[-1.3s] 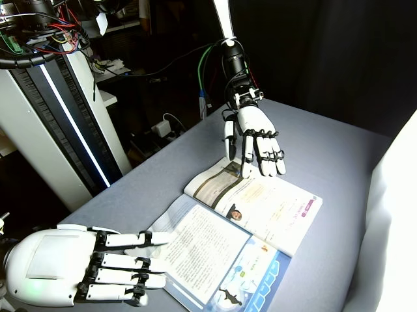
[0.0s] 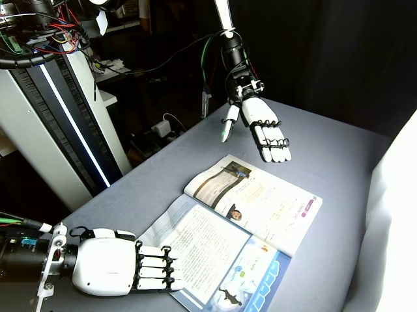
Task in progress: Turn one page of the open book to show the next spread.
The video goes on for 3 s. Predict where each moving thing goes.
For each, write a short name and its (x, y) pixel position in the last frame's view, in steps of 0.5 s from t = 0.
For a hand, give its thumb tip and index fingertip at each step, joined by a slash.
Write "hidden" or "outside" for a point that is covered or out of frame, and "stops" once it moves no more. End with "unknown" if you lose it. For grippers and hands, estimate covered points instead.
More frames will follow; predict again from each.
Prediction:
printed book page: (210, 258) (230, 236) (251, 214) (251, 199) (251, 198) (253, 204) (253, 205)
left white robot hand: (149, 246)/(179, 254) (183, 218)/(205, 221) (216, 190)/(231, 187) (216, 146)/(224, 127) (199, 127)/(210, 103) (174, 140)/(200, 120) (149, 194)/(201, 179)
right white robot hand: (223, 141)/(268, 161) (226, 146)/(263, 165) (229, 152)/(259, 168) (230, 152)/(259, 168) (233, 147)/(263, 161) (235, 138)/(269, 150) (229, 131)/(272, 138)

